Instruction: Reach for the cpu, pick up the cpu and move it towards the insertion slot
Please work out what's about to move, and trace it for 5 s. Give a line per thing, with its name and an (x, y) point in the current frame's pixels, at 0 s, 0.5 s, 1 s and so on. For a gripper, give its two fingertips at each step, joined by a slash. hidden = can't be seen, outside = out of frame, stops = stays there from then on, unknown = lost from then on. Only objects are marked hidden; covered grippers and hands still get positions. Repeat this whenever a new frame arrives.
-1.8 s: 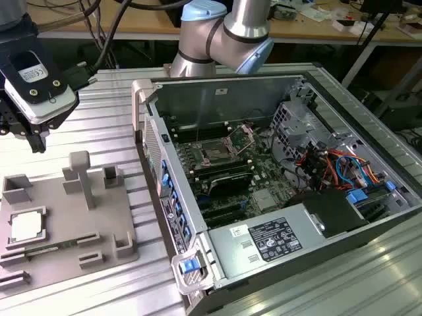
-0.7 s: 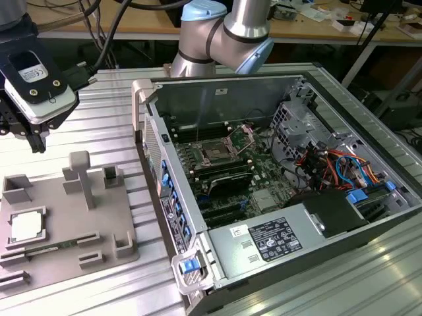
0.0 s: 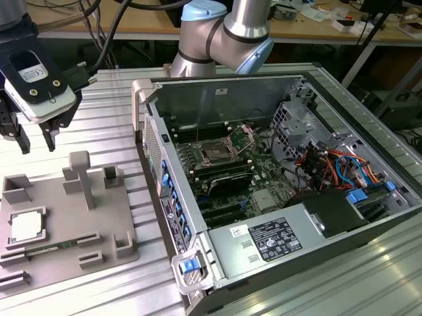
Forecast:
gripper: (48, 149)/(32, 151) (58, 146)/(22, 152) (60, 146)/(18, 152) (60, 146)/(18, 152) (59, 146)/(17, 152) (40, 151)/outside (25, 157)/outside (23, 160)/outside stops

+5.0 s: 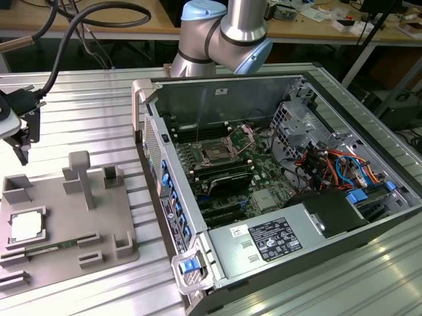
gripper: (24, 162)/outside (25, 164)/outside (27, 170)/outside (27, 173)/outside (27, 173)/outside (27, 173)/outside (28, 174)/outside (31, 182)/outside (33, 187)/outside (35, 194)/outside (37, 198)/outside

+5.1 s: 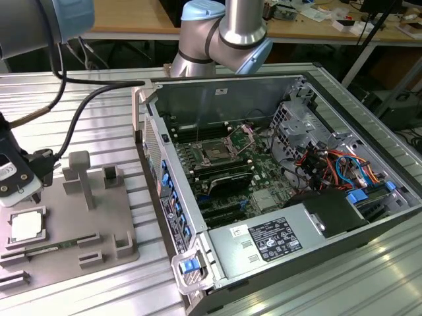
gripper: (37, 199)/(0, 207) (40, 206)/(4, 213) (42, 209)/(7, 217) (44, 212)/(9, 220) (44, 214)/(9, 222) (46, 214)/(7, 223) (47, 217)/(8, 226) (47, 219)/(8, 228) (47, 220)/(8, 229) stops

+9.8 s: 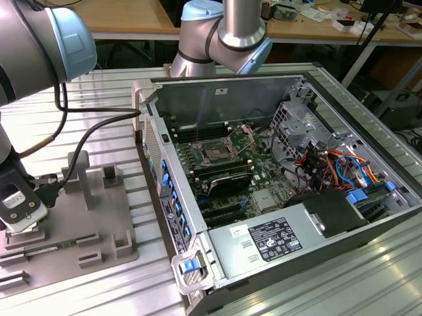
square silver CPU chip: (22, 221) (22, 220) (21, 219) (20, 218) (20, 218) (19, 217) (18, 215) (17, 213) (16, 211) stops
gripper: (40, 218)/(9, 225) (40, 218)/(9, 225) (39, 217)/(8, 224) (38, 215)/(7, 222) (38, 215)/(6, 222) (37, 214)/(5, 221) (36, 212)/(4, 219) (35, 209)/(1, 216) (33, 207)/(0, 214) stops

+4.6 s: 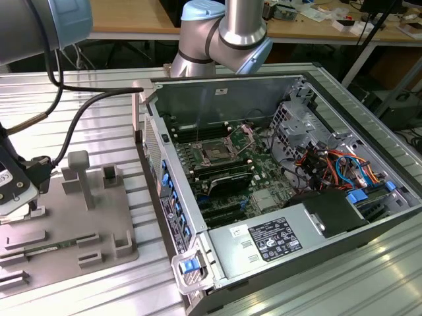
square silver CPU chip: (15, 209) (14, 208) (13, 207) (13, 207) (13, 207) (12, 206) (11, 205) (9, 202) (8, 200) (7, 199) (5, 197)
gripper: (33, 207)/outside (32, 205)/outside (31, 204)/outside (31, 204)/outside (31, 204)/outside (31, 204)/outside (30, 202)/outside (29, 200)/outside (28, 199)/outside (27, 197)/outside (26, 195)/outside

